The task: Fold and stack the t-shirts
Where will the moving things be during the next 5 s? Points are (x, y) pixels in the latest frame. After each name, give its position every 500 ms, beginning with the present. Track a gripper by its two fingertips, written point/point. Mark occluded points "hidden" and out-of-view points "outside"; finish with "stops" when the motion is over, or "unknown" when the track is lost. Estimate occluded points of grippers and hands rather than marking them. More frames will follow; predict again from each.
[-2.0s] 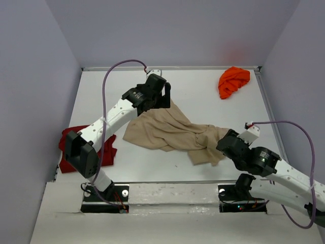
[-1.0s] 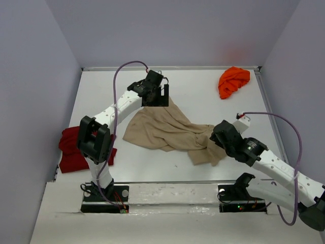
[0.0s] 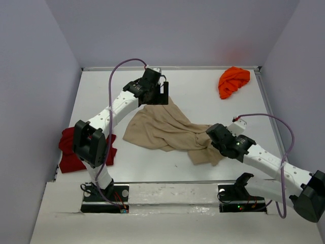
tan t-shirt: (173, 134) (173, 134) (175, 134) (176, 134) (176, 134) (176, 134) (176, 135) (178, 126) (176, 131) (163, 129) (159, 129)
robot's left gripper: (150, 102)/(166, 102) (154, 100)/(170, 101) (157, 105)/(169, 106) (157, 101)/(168, 101) (161, 100)/(168, 100) (162, 102)/(166, 102) (160, 104)/(160, 104) (135, 84)/(135, 84) (113, 108)/(113, 108) (83, 107)/(83, 107) (81, 104)/(81, 104)
robot's right gripper: (217, 140)/(217, 140) (218, 129)/(218, 129) (217, 115)/(217, 115) (216, 115)/(216, 115) (215, 114)/(215, 114) (216, 114)/(216, 114) (213, 116)/(213, 116) (218, 103)/(218, 103) (236, 106)/(236, 106) (248, 93)/(248, 93) (239, 85)/(239, 85)

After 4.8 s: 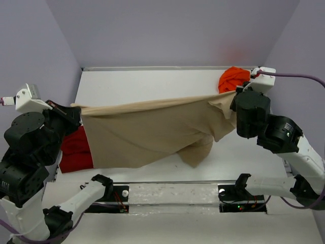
tan t-shirt: (156, 131) (165, 125) (172, 120) (171, 118) (170, 113) (170, 112) (170, 114) stops
robot's left gripper: (80, 105)/(80, 105) (97, 96)/(97, 96) (108, 92)/(108, 92) (113, 89)/(113, 89) (115, 80)/(115, 80) (121, 75)/(121, 75) (111, 82)/(124, 75) (134, 77)/(142, 75) (137, 112)/(137, 112) (146, 120)/(146, 120) (150, 127)/(150, 127)
robot's right gripper: (242, 88)/(242, 88) (235, 77)/(235, 77) (238, 81)/(238, 81) (225, 81)/(225, 81) (216, 71)/(216, 71) (211, 79)/(211, 79) (206, 72)/(219, 72) (200, 88)/(200, 88) (207, 119)/(207, 119) (196, 121)/(196, 121) (192, 124)/(192, 124)

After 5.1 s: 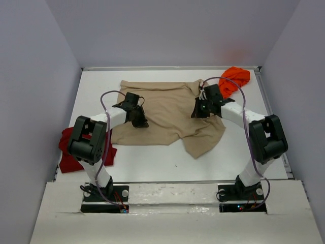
tan t-shirt: (170, 115) (170, 115) (172, 118) (174, 125) (173, 130) (173, 134) stops
robot's left gripper: (148, 125)/(148, 125) (142, 127)/(142, 127) (146, 128)/(146, 128) (153, 149)/(153, 149) (149, 152)/(149, 152) (154, 111)/(154, 111) (140, 107)/(140, 107) (140, 110)/(140, 110) (140, 107)/(140, 107) (140, 106)/(140, 106) (136, 102)/(136, 102)
robot's right gripper: (192, 117)/(192, 117) (197, 123)/(197, 123) (197, 130)/(197, 130) (196, 145)/(196, 145) (199, 149)/(199, 149) (199, 104)/(207, 105) (201, 105)/(207, 105) (209, 111)/(215, 112) (206, 112)/(211, 113) (206, 112)/(211, 113) (211, 114)/(213, 114)

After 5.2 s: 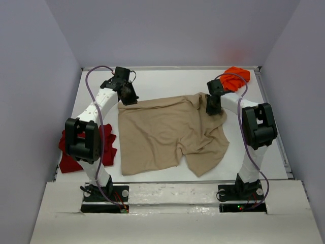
tan t-shirt: (173, 134) (173, 134) (173, 134) (173, 134) (173, 133) (174, 132) (177, 129) stops
robot's left gripper: (136, 103)/(136, 103) (137, 103)/(137, 103) (138, 103)/(138, 103) (139, 104)/(139, 104) (139, 107)/(139, 107) (140, 108)/(140, 108) (140, 109)/(140, 109) (139, 110)/(139, 110) (127, 104)/(132, 102) (115, 97)/(119, 96) (124, 104)/(128, 103)
robot's right gripper: (211, 114)/(211, 114) (209, 113)/(212, 113) (208, 108)/(212, 108) (208, 105)/(208, 105) (210, 88)/(210, 88) (214, 79)/(214, 79) (220, 81)/(220, 81) (209, 83)/(222, 82) (182, 94)/(196, 90) (188, 103)/(202, 100) (189, 103)/(203, 100)

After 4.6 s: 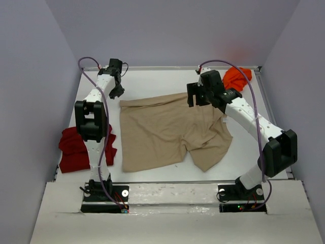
tan t-shirt: (177, 129) (177, 129) (177, 129) (177, 129) (177, 129) (174, 126) (172, 125) stops
robot's left gripper: (114, 99)/(118, 97) (127, 105)/(132, 104) (126, 107)/(132, 105) (128, 105)/(133, 104) (130, 105)/(130, 105) (129, 87)/(129, 87) (126, 91)/(126, 91) (116, 95)/(122, 92) (114, 90)/(127, 84) (136, 82)/(152, 78) (134, 83)/(150, 79)
robot's right gripper: (189, 101)/(203, 99) (189, 103)/(203, 100) (189, 103)/(203, 101) (189, 105)/(202, 102) (188, 105)/(201, 102) (186, 109)/(199, 106) (186, 110)/(198, 108) (187, 110)/(200, 107) (192, 96)/(202, 95) (189, 88)/(194, 89) (187, 89)/(192, 89)

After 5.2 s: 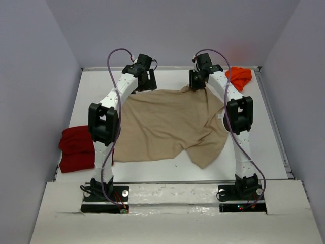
tan t-shirt: (171, 125) (171, 125) (171, 125) (171, 125) (172, 127) (173, 130) stops
robot's left gripper: (136, 93)/(152, 90) (140, 101)/(150, 99) (136, 96)/(136, 96) (137, 101)/(137, 101) (140, 106)/(140, 106) (142, 123)/(142, 123) (141, 118)/(141, 118) (143, 96)/(143, 96) stops
robot's right gripper: (189, 90)/(193, 90) (201, 103)/(201, 103) (207, 97)/(207, 97) (206, 101)/(206, 101) (205, 107)/(205, 107) (210, 118)/(210, 118) (208, 116)/(208, 116) (195, 90)/(199, 91) (189, 90)/(194, 91) (189, 93)/(195, 94) (191, 98)/(192, 98)

